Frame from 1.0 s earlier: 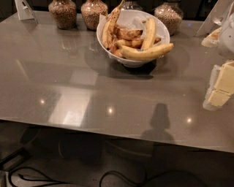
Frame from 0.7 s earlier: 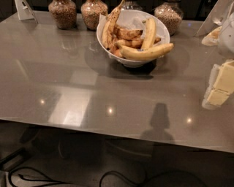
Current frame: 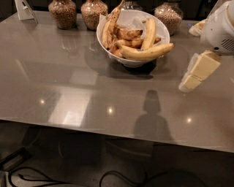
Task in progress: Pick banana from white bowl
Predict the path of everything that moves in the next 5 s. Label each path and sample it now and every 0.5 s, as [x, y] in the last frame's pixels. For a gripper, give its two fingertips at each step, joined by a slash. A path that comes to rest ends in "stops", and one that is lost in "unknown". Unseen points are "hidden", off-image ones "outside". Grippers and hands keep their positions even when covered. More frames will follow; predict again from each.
yellow banana with sticker: [144, 53] [144, 53] [144, 53] [144, 53] [144, 53] [144, 53] [144, 53] [144, 53] [144, 53] [142, 51] [139, 49]
robot gripper: [182, 90]/[190, 32] [165, 78]/[178, 23] [149, 73]/[164, 18] [153, 72]/[166, 15] [150, 70]/[165, 16] [147, 69]/[160, 26] [147, 66]/[155, 39] [148, 67]/[155, 43] [150, 63]/[154, 46] [148, 60]/[152, 44] [147, 57]/[151, 42]

